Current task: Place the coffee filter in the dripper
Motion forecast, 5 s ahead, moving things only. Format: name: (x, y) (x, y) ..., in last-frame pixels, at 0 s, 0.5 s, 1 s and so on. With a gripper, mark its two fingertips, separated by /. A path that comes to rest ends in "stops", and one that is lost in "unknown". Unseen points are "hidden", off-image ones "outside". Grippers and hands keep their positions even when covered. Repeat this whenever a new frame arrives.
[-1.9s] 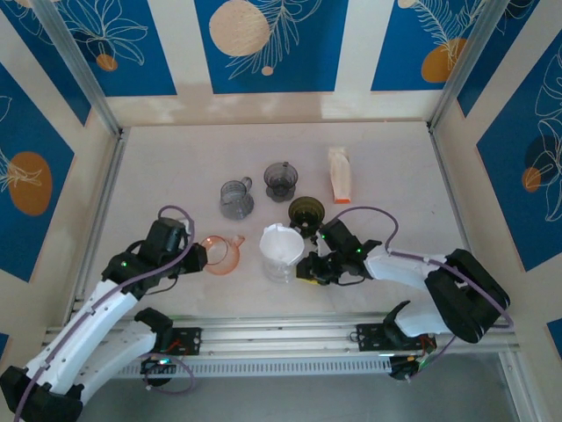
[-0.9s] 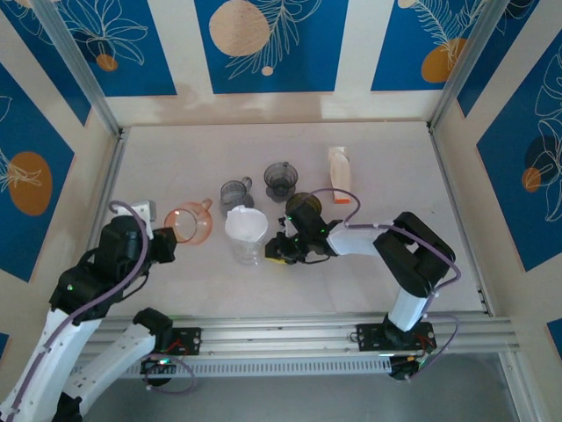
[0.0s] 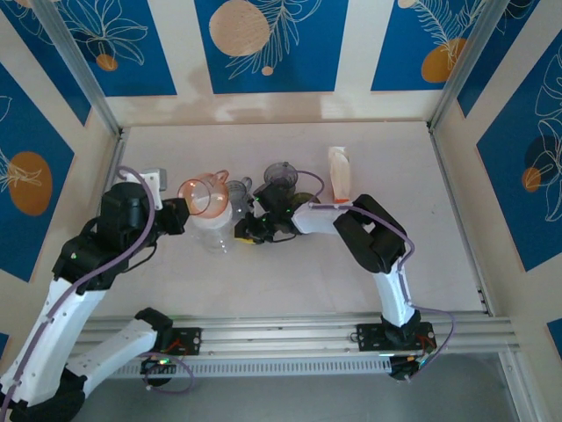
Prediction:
orange glass carafe: (205, 194) (221, 193) (244, 223) (267, 253) (279, 273) (278, 278) stops
olive green dripper: (304, 213) (304, 213) (304, 213) (304, 213) (304, 213) (304, 213) (304, 213) (304, 213) (301, 211) (310, 211) (298, 230)
robot's left gripper: (181, 202)/(185, 202) (197, 198)/(200, 197) (232, 210)/(235, 210) (262, 251)/(264, 252) (260, 270)/(263, 271) (259, 267)/(269, 271) (240, 234)/(268, 244) (194, 222)/(224, 230) (189, 226)/(220, 231) stops
robot's right gripper: (235, 237)/(240, 239) (248, 247)/(255, 249) (294, 247)/(301, 248) (339, 242)/(349, 246) (334, 245)/(345, 248) (328, 247)/(339, 250) (316, 229)/(331, 233) (312, 205)/(324, 211) (313, 210)/(315, 211) (322, 211)/(325, 212) (301, 246)/(304, 246)

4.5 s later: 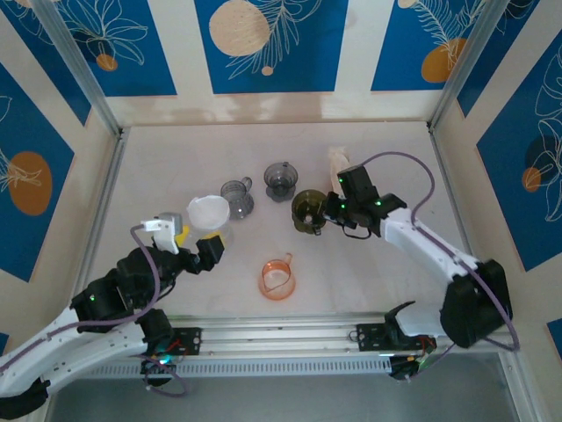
olive green dripper: (310, 211) (298, 230) (287, 250) (277, 266) stops
robot's right gripper: (322, 211)/(324, 212) (302, 245)/(304, 245) (289, 257)/(291, 257) (289, 259)/(291, 259) (285, 260)/(290, 259) (285, 255)/(302, 253) (311, 224)/(327, 225) (332, 182)/(342, 184) (337, 166)/(345, 168) stops

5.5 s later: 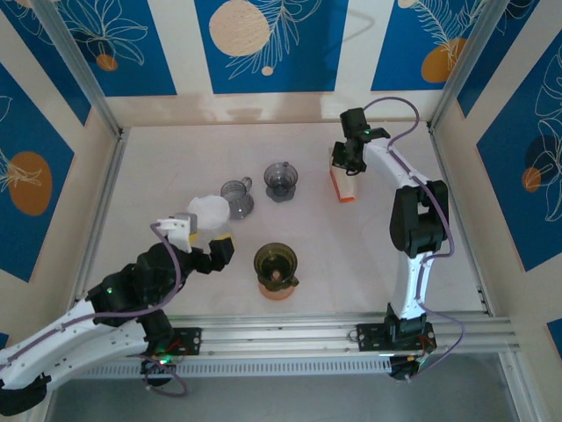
white paper coffee filter: (340, 168) (340, 168) (343, 169) (344, 174) (330, 200) (313, 229) (302, 252) (290, 261) (282, 263) (279, 263) (278, 262)
robot's right gripper: (341, 163)/(345, 164) (344, 162)/(345, 163) (350, 164)/(351, 165) (354, 166)/(355, 166) (337, 185)/(338, 186) (316, 226)/(317, 226) (303, 249)/(304, 249) (291, 255)/(291, 254) (281, 254)/(281, 254) (273, 258)/(274, 258) (268, 257)/(269, 256)

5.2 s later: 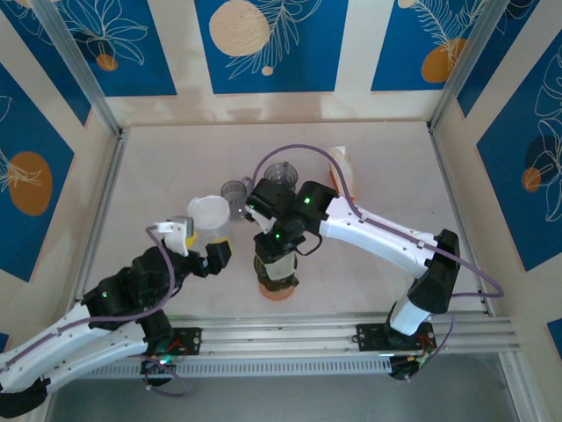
robot's left gripper: (198, 233)/(228, 239) (199, 234)/(229, 240) (232, 229)/(257, 241) (248, 244)/(266, 255) (248, 251)/(262, 259) (245, 251)/(264, 261) (249, 252)/(266, 262) (247, 253)/(263, 262) (244, 254)/(260, 263) (243, 247)/(265, 260) (247, 251)/(264, 261)
robot's right gripper: (264, 257)/(270, 254) (268, 254)/(282, 246) (290, 246)/(308, 240) (299, 247)/(318, 241) (299, 246)/(317, 241) (298, 247)/(315, 241) (298, 247)/(316, 242) (287, 255)/(306, 248) (295, 256)/(312, 250) stops

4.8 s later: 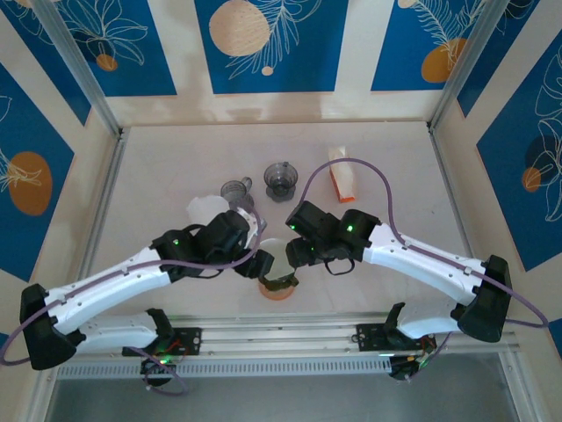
robot's left gripper: (249, 249)/(269, 261) (243, 254)/(259, 262) stops
robot's right gripper: (295, 255)/(313, 250) (295, 255)/(312, 250) (295, 255)/(312, 250) (294, 256)/(312, 250) (294, 254)/(310, 249) (290, 257)/(311, 250) (279, 265)/(303, 256) (280, 266)/(304, 258) (280, 269)/(303, 260) (279, 269)/(302, 260) (282, 260)/(307, 252)

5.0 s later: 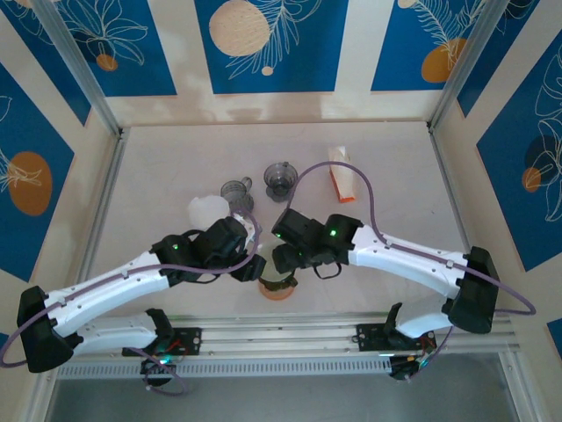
robot's left gripper: (246, 256)/(262, 264) (246, 256)/(262, 264) (244, 255)/(264, 265) (242, 245)/(264, 256) (219, 228)/(248, 241) (207, 230)/(238, 242) (202, 233)/(232, 245) stops
robot's right gripper: (282, 260)/(306, 252) (288, 262)/(312, 254) (290, 250)/(315, 243) (292, 247)/(317, 240) (300, 234)/(326, 231) (289, 192)/(310, 193) (249, 177)/(264, 177) (240, 189)/(255, 189) (242, 193)/(249, 193) (250, 192)/(251, 192) (252, 184)/(253, 184)

